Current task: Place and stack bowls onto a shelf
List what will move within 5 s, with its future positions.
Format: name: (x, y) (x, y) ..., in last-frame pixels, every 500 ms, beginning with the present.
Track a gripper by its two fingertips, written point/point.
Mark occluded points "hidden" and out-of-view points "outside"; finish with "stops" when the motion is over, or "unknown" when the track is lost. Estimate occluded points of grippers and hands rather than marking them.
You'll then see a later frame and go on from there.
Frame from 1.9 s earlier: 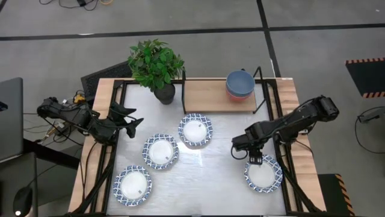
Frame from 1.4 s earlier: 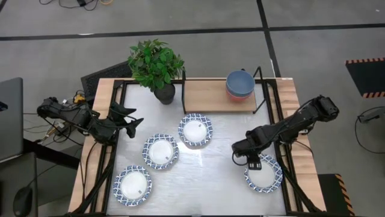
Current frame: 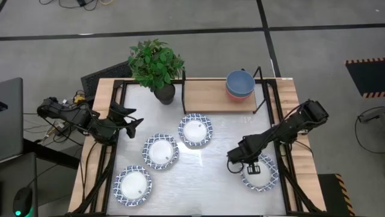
blue patterned paper bowl: (259, 172) (229, 157) (206, 102) (203, 77) (201, 87) stops
robot's right gripper: (251, 158)/(251, 157) (230, 141)/(230, 141) (214, 85)/(214, 85) (214, 71)/(214, 71) (212, 82)/(213, 82) (208, 81)/(212, 79) (213, 95)/(216, 91) (231, 123)/(234, 118) (219, 128)/(223, 126) (209, 128)/(213, 126) (209, 129)/(211, 128)

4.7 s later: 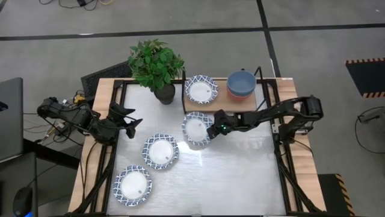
blue patterned paper bowl: (198, 128) (197, 130) (197, 132) (206, 94) (204, 81) (206, 83) (205, 84) (204, 85) (203, 86) stops
robot's right gripper: (209, 130)/(213, 127) (209, 128)/(209, 128) (208, 129)/(208, 129) (222, 90)/(222, 90) (218, 81)/(218, 81) (217, 82)/(218, 82) (214, 80)/(216, 80) (220, 79)/(222, 78) (219, 80)/(219, 80) stops

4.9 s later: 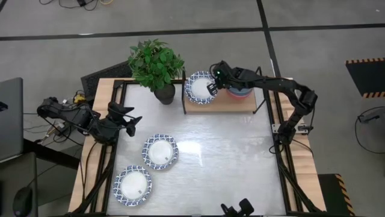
blue patterned paper bowl: (160, 151) (160, 151) (160, 151) (160, 151) (160, 151) (158, 151) (155, 151) (152, 150) stops
robot's left gripper: (135, 108)/(142, 116) (135, 108)/(142, 116) (135, 108)/(142, 116) (137, 112)/(143, 121) (136, 112)/(143, 120) (136, 111)/(143, 119) (136, 111)/(142, 119) (135, 110)/(142, 119) (134, 120)/(141, 126) (134, 126)/(142, 131) (134, 126)/(142, 132)
robot's right gripper: (216, 82)/(216, 82) (215, 75)/(215, 75) (215, 77)/(215, 77) (198, 110)/(199, 107) (179, 148)/(176, 140) (179, 152)/(174, 146) (177, 155)/(172, 150) (175, 153)/(172, 149) (170, 138)/(171, 132) (163, 144)/(166, 140) (163, 145)/(168, 139)

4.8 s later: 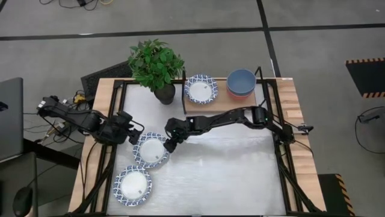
blue patterned paper bowl: (151, 150) (151, 150) (153, 149) (154, 148) (154, 147) (154, 146) (170, 127) (186, 108) (202, 89) stops
robot's right gripper: (164, 147)/(169, 142) (163, 143)/(166, 139) (166, 139)/(166, 139) (168, 142)/(170, 140) (164, 144)/(170, 139) (163, 144)/(169, 138) (167, 141)/(167, 141) (184, 130)/(184, 130) (216, 84)/(216, 84) (217, 73)/(217, 73) (213, 80)/(213, 80)

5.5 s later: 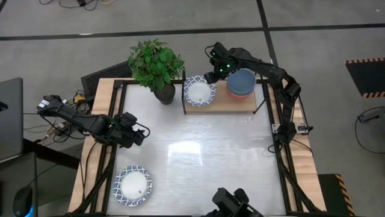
blue patterned paper bowl: (132, 186) (132, 186) (133, 186) (139, 189) (140, 189) (140, 189) (140, 189) (146, 181) (155, 171) (173, 149) (178, 142)
robot's left gripper: (136, 123)/(145, 130) (138, 136)/(144, 144) (135, 154)/(137, 165) (134, 158)/(135, 170) (139, 159)/(139, 170) (136, 163)/(136, 173) (135, 167)/(136, 176) (136, 168)/(136, 172) (149, 160)/(149, 160) (166, 140)/(166, 140) (166, 133)/(166, 133)
robot's right gripper: (210, 81)/(215, 79) (211, 85)/(216, 81) (208, 94)/(213, 88) (208, 95)/(213, 89) (207, 96)/(213, 89) (206, 99)/(211, 93) (205, 103)/(210, 95) (205, 104)/(209, 97) (205, 114)/(211, 106) (191, 128)/(197, 121) (185, 131)/(191, 124)

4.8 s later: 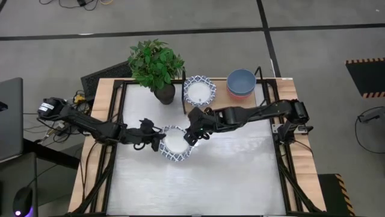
blue patterned paper bowl: (177, 143) (179, 140) (177, 139) (187, 129) (200, 112) (205, 78) (199, 85) (200, 87) stops
robot's left gripper: (166, 135)/(166, 135) (168, 131)/(168, 131) (168, 131)/(168, 131) (170, 129)/(172, 135) (169, 126)/(173, 135) stops
robot's right gripper: (185, 129)/(191, 122) (183, 135)/(188, 128) (187, 129)/(187, 129) (191, 125)/(191, 124) (209, 102)/(209, 102) (218, 74)/(219, 74) (208, 80)/(208, 80) (210, 79)/(210, 79) (210, 82)/(211, 82) (208, 82)/(212, 81) (213, 77)/(219, 74)

